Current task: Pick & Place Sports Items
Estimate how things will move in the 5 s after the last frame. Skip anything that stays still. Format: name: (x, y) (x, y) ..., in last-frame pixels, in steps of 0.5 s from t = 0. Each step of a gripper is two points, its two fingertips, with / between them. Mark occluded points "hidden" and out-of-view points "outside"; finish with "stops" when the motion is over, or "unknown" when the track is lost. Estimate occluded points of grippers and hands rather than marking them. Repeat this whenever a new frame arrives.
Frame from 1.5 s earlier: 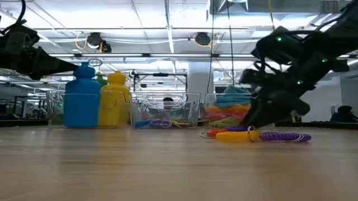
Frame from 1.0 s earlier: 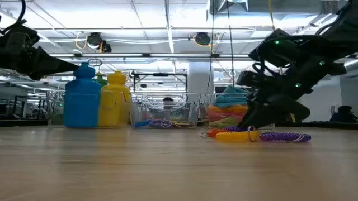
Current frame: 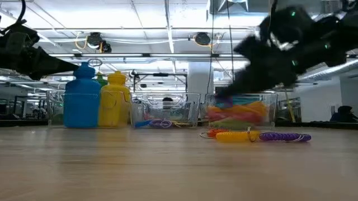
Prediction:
purple coil wristband: (225, 101) (202, 92) (178, 84) (168, 116) (165, 123) stops
purple coil wristband: (285, 137) (285, 137) (285, 137) (285, 137) (285, 137) (285, 137) (285, 137) (278, 136) (272, 135) (272, 134) (247, 109)
right gripper: (216, 98)/(215, 96) (192, 89)/(191, 88) (167, 80)/(167, 80) (172, 85)/(166, 81) (197, 79)/(198, 64) (233, 91)/(233, 75) (278, 125)/(262, 121) (270, 128)/(259, 125) (262, 131)/(256, 129) (261, 132)/(258, 130) (239, 106)/(237, 105)

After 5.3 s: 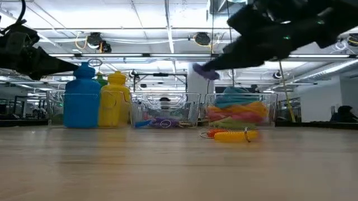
purple coil wristband: (206, 71) (181, 53) (176, 79) (167, 111) (164, 121) stops
orange coil wristband: (220, 133) (220, 133) (220, 133) (220, 133) (220, 133) (220, 133) (224, 132) (242, 131) (260, 131) (265, 131) (268, 132)
right gripper: (202, 69)/(201, 67) (181, 51)/(180, 50) (177, 76)/(176, 75) (175, 82)/(174, 81) (181, 95)/(179, 94) (192, 118)/(189, 115) (205, 135)/(201, 131) (223, 130)/(219, 126) (242, 126)/(237, 121) (271, 135)/(262, 130) (268, 134)/(263, 131)

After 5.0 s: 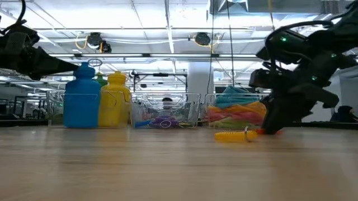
orange coil wristband: (268, 132) (265, 130) (203, 83) (184, 83) (180, 107) (178, 120) stops
yellow coil wristband: (236, 136) (236, 136) (236, 136) (236, 136) (236, 136) (236, 136) (236, 136) (236, 136) (233, 135) (225, 126) (179, 68)
right gripper: (268, 134)/(263, 131) (259, 133)/(255, 130) (195, 82)/(193, 80) (175, 81)/(173, 80) (172, 86)/(170, 84) (186, 97)/(180, 94) (210, 117)/(199, 113) (228, 133)/(215, 128) (226, 132)/(219, 129) (216, 122)/(214, 119) (179, 65)/(178, 64)

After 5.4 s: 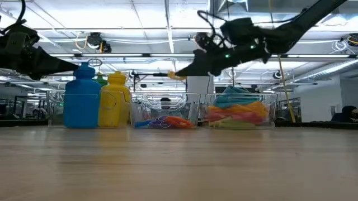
yellow coil wristband: (177, 76) (185, 107) (189, 120) stops
right gripper: (176, 74)/(175, 73) (182, 83)/(178, 81) (213, 66)/(208, 61) (253, 43)/(252, 34) (280, 37)/(283, 27) (277, 65)/(277, 57) (277, 76)/(273, 65) (281, 74)/(278, 65) (286, 72)/(282, 64) (289, 71)/(285, 64) (289, 71)/(284, 64)

